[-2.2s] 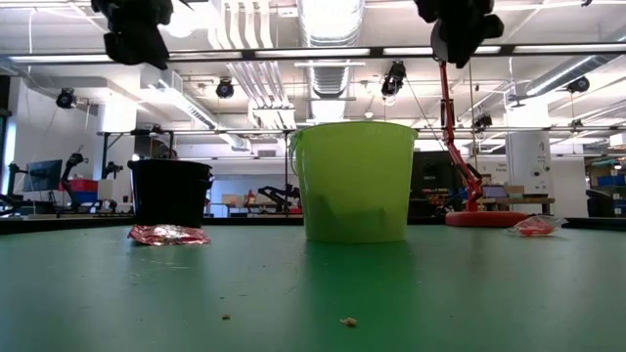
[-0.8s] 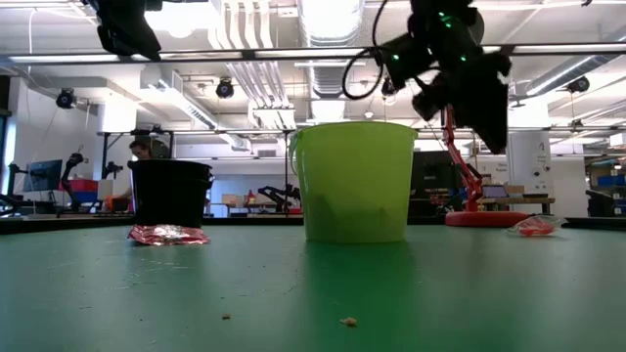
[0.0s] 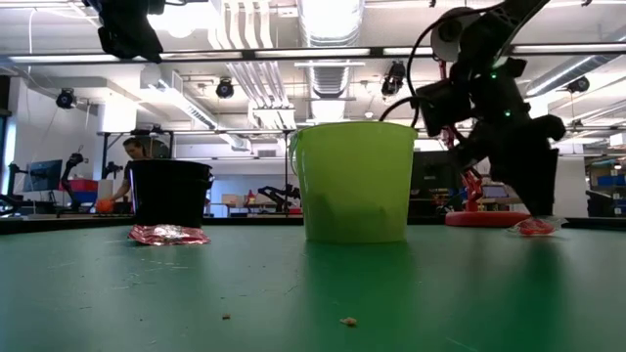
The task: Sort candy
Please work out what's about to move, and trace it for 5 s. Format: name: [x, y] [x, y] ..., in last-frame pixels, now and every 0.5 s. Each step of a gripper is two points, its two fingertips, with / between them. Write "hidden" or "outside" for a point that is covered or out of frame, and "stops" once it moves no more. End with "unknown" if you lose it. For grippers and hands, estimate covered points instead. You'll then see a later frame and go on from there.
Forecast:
red candy in clear wrapper: [536, 226] [519, 227] [524, 206] [469, 131] [379, 59] [292, 13] hidden [233, 8] [234, 10] [236, 14] [227, 15]
robot's left gripper: [159, 60]/[160, 52] [159, 60]/[160, 53] [159, 60]/[160, 53] [164, 69]/[165, 62] [180, 9]/outside [184, 24]/outside [202, 24]/outside [223, 21]/outside [244, 30]/[239, 7] [247, 28]/[243, 13] [243, 16]/[243, 15]
robot's right gripper: [550, 210]/[544, 214] [540, 232]/[535, 235] [548, 227]/[548, 227] [476, 139]/[477, 139] [388, 57]/[388, 58] [302, 17]/[302, 18] outside [236, 12]/[236, 13] [242, 21]/[242, 22] [243, 24]/[244, 24] [238, 15]/[244, 24]

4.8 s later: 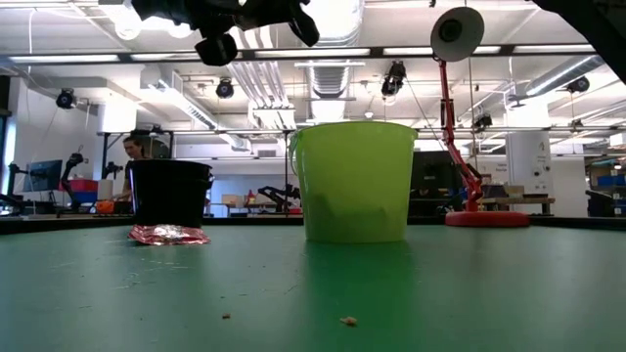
red candy in clear wrapper: [236, 15] [215, 15] [134, 4] hidden hidden hidden hidden hidden hidden hidden hidden
robot's left gripper: [244, 18]/[243, 15] [231, 16]/[231, 15] outside outside outside outside outside outside outside [90, 79]/[86, 63] [128, 143]/[154, 136]
robot's right gripper: [242, 22]/[243, 24] [239, 6]/[247, 23] [257, 12]/[265, 28] [257, 12]/[265, 28] [261, 15]/[268, 31] [263, 17]/[270, 32] [263, 17]/[270, 32] [264, 18]/[271, 33] [304, 42]/[309, 54] [347, 58]/[350, 68] [353, 44]/[353, 54]

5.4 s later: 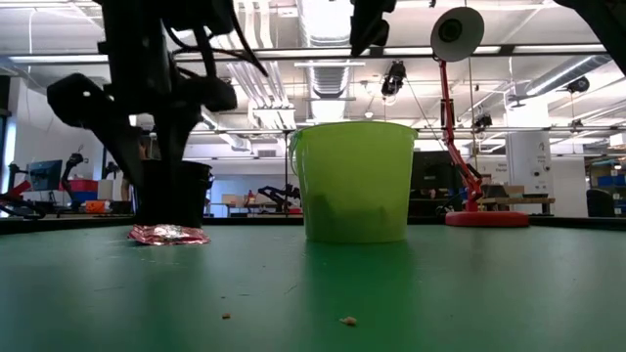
red and silver foil wrapper: [168, 235] [169, 235] [172, 235] [173, 234] [170, 231] [157, 197] [155, 153] [169, 126] hidden hidden hidden
robot's left gripper: [139, 185]/[168, 182] [153, 215]/[184, 214] [144, 248]/[175, 250] [158, 251]/[161, 252] [167, 241]/[167, 241] [159, 203]/[159, 203] [157, 153]/[157, 153] [173, 124]/[173, 124] [171, 125]/[171, 125] [173, 138]/[173, 138] [170, 144]/[175, 144]
robot's right gripper: [355, 44]/[355, 54] [357, 41]/[357, 52] [357, 39]/[357, 50] [359, 31]/[358, 43] [360, 28]/[359, 40] [361, 27]/[359, 38] [372, 0]/[370, 13] outside/[375, 4] outside/[375, 4] outside/[375, 4] [377, 5]/[376, 15]

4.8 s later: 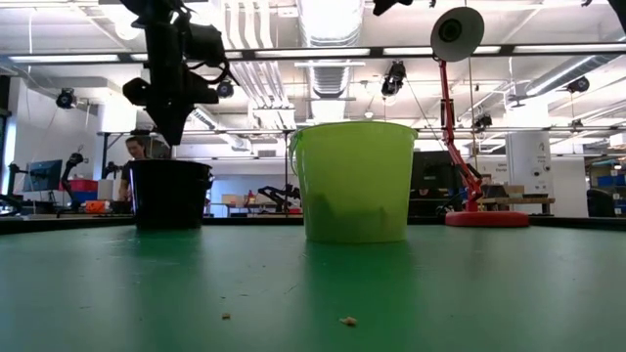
robot's left gripper: [171, 142]/[174, 143] [174, 129]/[180, 129] [247, 41]/[251, 35] [246, 36]/[245, 25] [206, 56]/[202, 45] [177, 69]/[171, 59] [175, 86]/[170, 75] [176, 92]/[171, 80] [161, 49]/[154, 37] [146, 20]/[137, 6] [146, 21]/[137, 8]
robot's right gripper: [377, 5]/[376, 15] outside/[379, 10] outside outside outside outside outside outside outside outside outside

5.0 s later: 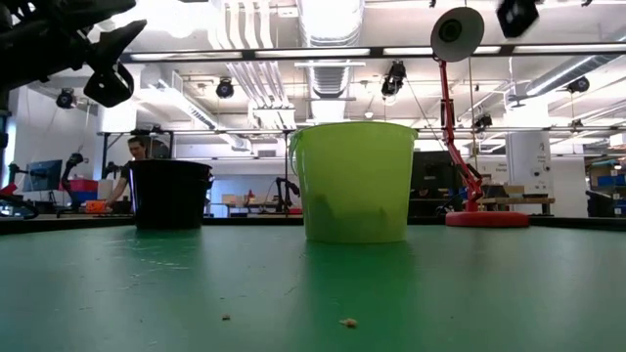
robot's right gripper: outside [485, 54]/[478, 69] [488, 78]/[481, 91] [486, 94]/[480, 106] [487, 92]/[481, 103] [486, 95]/[480, 107] stops

